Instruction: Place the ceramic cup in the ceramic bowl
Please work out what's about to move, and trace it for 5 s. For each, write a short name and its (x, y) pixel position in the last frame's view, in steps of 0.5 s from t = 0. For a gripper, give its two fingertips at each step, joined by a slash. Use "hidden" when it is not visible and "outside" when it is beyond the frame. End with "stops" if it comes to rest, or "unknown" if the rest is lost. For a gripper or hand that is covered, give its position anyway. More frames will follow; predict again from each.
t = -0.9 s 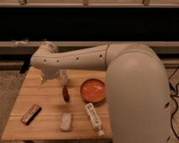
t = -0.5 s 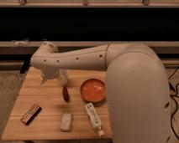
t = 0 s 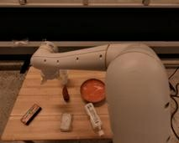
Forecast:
white translucent cup: (63, 76) (63, 76) (63, 76) (63, 76) (63, 76) (63, 76) (63, 76) (63, 76) (65, 75) (73, 71) (84, 77)
robot's right gripper: (62, 81)/(41, 86) (62, 81)/(41, 86) (62, 81)/(41, 86) (62, 80)/(41, 84) (64, 73)/(45, 78) (63, 74)/(45, 79) (61, 76)/(48, 81) (58, 79)/(55, 80) (59, 76)/(58, 76) (67, 74)/(66, 74) (82, 78)/(76, 79)

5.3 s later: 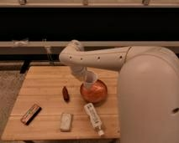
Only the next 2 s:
white translucent cup: (90, 80) (93, 85) (94, 87) stops
robot's right gripper: (88, 81)/(76, 83) (96, 85)/(78, 87) (98, 86)/(81, 87) (99, 81)/(81, 82) (94, 76)/(76, 77)

